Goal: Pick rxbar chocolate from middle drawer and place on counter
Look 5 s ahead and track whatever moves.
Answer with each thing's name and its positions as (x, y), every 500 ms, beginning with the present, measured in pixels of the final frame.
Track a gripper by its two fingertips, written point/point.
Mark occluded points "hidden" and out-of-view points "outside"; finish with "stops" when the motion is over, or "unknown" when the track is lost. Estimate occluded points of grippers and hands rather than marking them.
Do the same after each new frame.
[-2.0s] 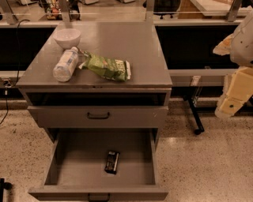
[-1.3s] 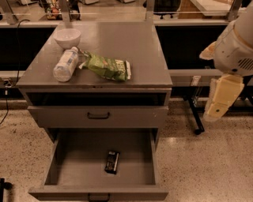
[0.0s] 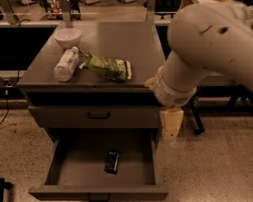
robot gripper with yellow fingers: (145, 84)/(169, 142) (129, 100)/(160, 149) (121, 109)/(157, 151) (118, 117)/(157, 149) (114, 125)/(157, 149) (108, 134)/(151, 152) (99, 150)/(142, 160) (96, 148)/(139, 159) (97, 151)/(137, 161) (96, 155)/(135, 163) (92, 157)/(128, 163)

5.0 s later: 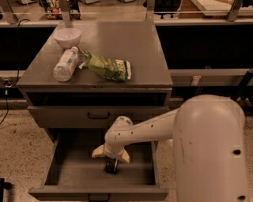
black rxbar chocolate bar: (112, 162) (112, 162) (112, 162) (111, 162) (109, 162) (107, 161) (107, 157) (113, 149) (119, 137) (127, 114) (135, 99)
robot gripper with yellow fingers: (92, 157)/(128, 163) (96, 160)/(121, 164) (99, 162)/(119, 165) (100, 163)/(118, 166) (100, 162)/(116, 165) (100, 162)/(114, 165) (102, 159)/(113, 162) (108, 150)/(117, 154) (114, 138)/(123, 143) (121, 115)/(131, 120) (129, 101)/(142, 105)

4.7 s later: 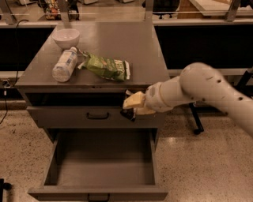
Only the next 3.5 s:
black rxbar chocolate bar: (129, 106) (139, 95) (144, 82) (141, 71) (126, 69) (129, 72) (132, 74) (133, 75)
robot gripper with yellow fingers: (123, 107)/(134, 112) (132, 97)/(146, 101) (138, 84)/(152, 89) (133, 72)/(149, 76) (117, 66)/(134, 70) (122, 69)/(139, 72) (115, 63)/(147, 73) (110, 54)/(159, 72)

